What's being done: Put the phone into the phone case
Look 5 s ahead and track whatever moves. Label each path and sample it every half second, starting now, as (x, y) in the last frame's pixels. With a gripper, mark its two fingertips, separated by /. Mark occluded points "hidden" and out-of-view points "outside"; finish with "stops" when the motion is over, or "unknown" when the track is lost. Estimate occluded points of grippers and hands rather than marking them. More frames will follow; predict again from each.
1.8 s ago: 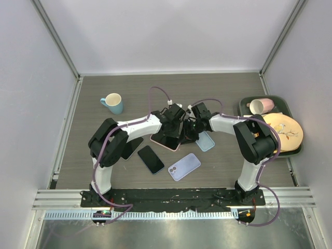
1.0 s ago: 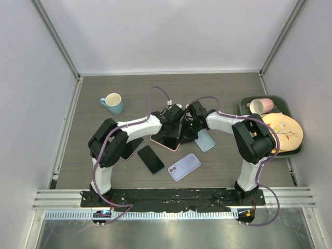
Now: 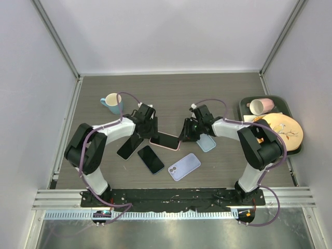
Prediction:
phone in pink case: (165, 141) (165, 136) (169, 127) stops
light blue phone case: (202, 138) (202, 138) (202, 138) (202, 138) (202, 138) (202, 138) (202, 138) (202, 138) (201, 138) (191, 139) (181, 140)
robot's left gripper: (150, 137)/(158, 137) (153, 136)/(157, 135) (156, 130)/(160, 130) (149, 131)/(159, 129) (146, 135)/(155, 133) (149, 133)/(158, 132) (181, 119)/(190, 121) (188, 128)/(197, 131) (189, 128)/(194, 129) (183, 134)/(183, 134) (164, 147)/(164, 147)
robot's right gripper: (179, 140)/(183, 141) (178, 133)/(180, 134) (179, 118)/(180, 118) (178, 113)/(188, 116) (197, 130)/(208, 133) (201, 135)/(212, 138) (208, 143)/(219, 149) (206, 150)/(216, 156) (202, 144)/(211, 151) (200, 140)/(209, 145) (184, 142)/(193, 145)

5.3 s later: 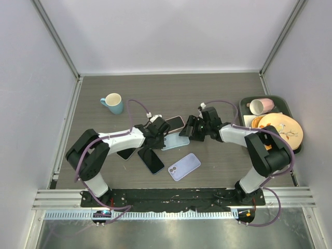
light blue phone case: (175, 141) (172, 137) (170, 135) (173, 138) (175, 141) stops
robot's left gripper: (161, 147)/(161, 147) (157, 141)/(157, 141) (157, 140)/(157, 140) (160, 141)/(160, 141) (161, 143)/(161, 143) (154, 141)/(166, 141) (138, 150)/(150, 147) (134, 158)/(145, 153) (139, 158)/(147, 153) (148, 149)/(155, 145) (142, 146)/(149, 142)
robot's right gripper: (179, 135)/(188, 138) (174, 127)/(183, 131) (175, 129)/(184, 133) (179, 140)/(188, 144) (180, 141)/(189, 144) (182, 137)/(194, 140) (174, 141)/(186, 142) (161, 150)/(169, 149) (157, 156)/(164, 155) (150, 164)/(155, 164) (148, 158)/(154, 158)

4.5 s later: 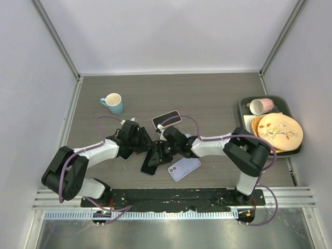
black phone with dark blue edge: (151, 161) (152, 161) (152, 160) (152, 160) (154, 161) (155, 162) (155, 162) (158, 160) (160, 158) (160, 156) (158, 154)
robot's left gripper: (148, 149)/(155, 145) (141, 146)/(149, 142) (131, 169)/(137, 163) (136, 175)/(143, 169) (145, 170)/(152, 162) (141, 158)/(148, 151) (136, 164)/(144, 158) (145, 171)/(152, 165) (145, 159)/(154, 152) (140, 163)/(148, 157) (152, 158)/(156, 154)
robot's right gripper: (149, 164)/(154, 164) (148, 158)/(154, 157) (151, 143)/(157, 143) (152, 144)/(159, 143) (153, 144)/(160, 143) (158, 149)/(165, 148) (160, 149)/(167, 149) (162, 151)/(169, 150) (169, 156)/(176, 155) (169, 155)/(176, 154) (167, 153)/(173, 152)

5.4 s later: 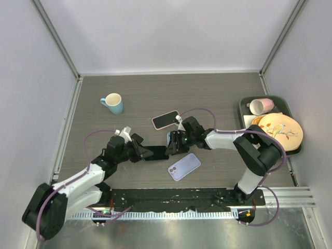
light blue phone case: (182, 139) (182, 139) (182, 139) (182, 139) (182, 139) (182, 139) (181, 140) (178, 143) (173, 145) (169, 147) (165, 149)
black phone with dark blue edge: (154, 153) (150, 149) (156, 145) (162, 142) (168, 139) (192, 133) (197, 133) (193, 135) (184, 138) (174, 142) (167, 145)
robot's left gripper: (151, 153)/(152, 152) (146, 150)/(147, 149) (154, 144)/(155, 143) (155, 143)/(156, 142) (146, 141)/(155, 138) (154, 136)/(166, 134) (166, 140)/(169, 140) (158, 144)/(158, 144) (144, 150)/(156, 148) (139, 143)/(152, 140) (134, 145)/(149, 142)
robot's right gripper: (166, 154)/(172, 154) (168, 143)/(177, 142) (167, 144)/(172, 144) (170, 143)/(170, 143) (175, 140)/(175, 140) (198, 133)/(199, 133) (200, 134)/(201, 134) (198, 135)/(199, 135) (194, 135)/(195, 136) (181, 140)/(181, 140) (172, 145)/(173, 146)

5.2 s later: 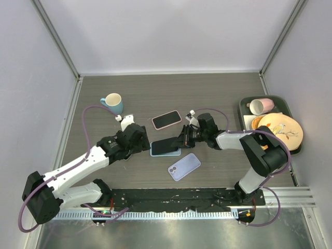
robot's left gripper: (134, 147)/(148, 143) (137, 149)/(150, 147) (143, 148)/(155, 146) (149, 146)/(159, 144) (150, 146)/(159, 144) (151, 146)/(160, 144) (150, 147)/(159, 145) (149, 147)/(159, 145) (149, 146)/(158, 145) (149, 146)/(158, 145) (147, 148)/(156, 147)
robot's right gripper: (172, 146)/(172, 146) (172, 147)/(173, 147) (172, 147)/(173, 148) (172, 149)/(177, 151) (169, 151)/(178, 150) (168, 152)/(178, 150) (167, 152)/(178, 150) (166, 153)/(178, 150) (167, 154)/(179, 150) (169, 157)/(180, 153) (178, 141)/(189, 141)

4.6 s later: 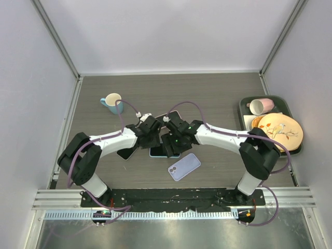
robot's left gripper: (149, 146)/(158, 145) (147, 148)/(157, 147) (158, 147)/(164, 147) (167, 149)/(170, 149) stops
robot's right gripper: (168, 156)/(180, 152) (179, 143)/(190, 142) (177, 151)/(182, 152) (177, 152)/(181, 152) (178, 153)/(181, 153) (178, 152)/(183, 152) (179, 146)/(187, 147) (176, 144)/(180, 145) (177, 144)/(181, 145) (176, 147)/(182, 147) (177, 154)/(181, 154)

